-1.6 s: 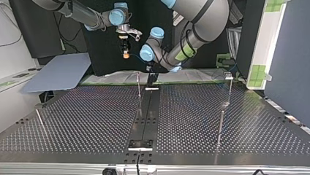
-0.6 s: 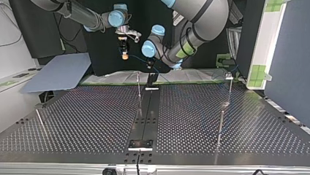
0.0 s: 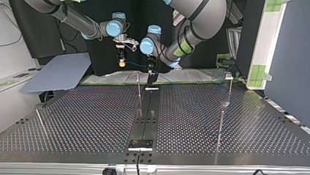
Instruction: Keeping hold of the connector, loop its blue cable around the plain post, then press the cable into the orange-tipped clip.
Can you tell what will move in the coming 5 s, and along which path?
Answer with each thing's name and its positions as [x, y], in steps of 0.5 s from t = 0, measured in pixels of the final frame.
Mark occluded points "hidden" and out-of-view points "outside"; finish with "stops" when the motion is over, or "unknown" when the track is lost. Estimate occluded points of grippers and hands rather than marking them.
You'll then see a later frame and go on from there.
robot's left gripper: [150, 73] [150, 77] [150, 78] [151, 79] [152, 82] [153, 85] [154, 90] [157, 92] [159, 92] [159, 92] [154, 92]
robot's right gripper: [123, 63] [120, 68] [117, 69] [116, 71] [114, 73] [114, 76] [111, 81] [107, 85] [102, 86] stops

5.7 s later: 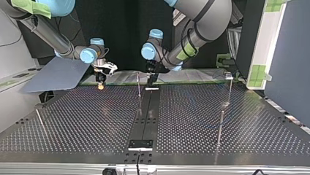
robot's left gripper: [149, 75] [139, 68] [138, 69] [139, 69] [139, 69] [141, 69] [141, 68] [141, 70] [149, 76] [161, 84] [173, 83]

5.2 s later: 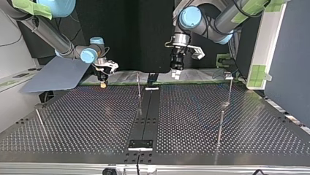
robot's left gripper: [175, 78] [178, 63] [182, 48] [185, 35] stops
robot's right gripper: [104, 84] [103, 84] [97, 87] [90, 93] [91, 94] stops

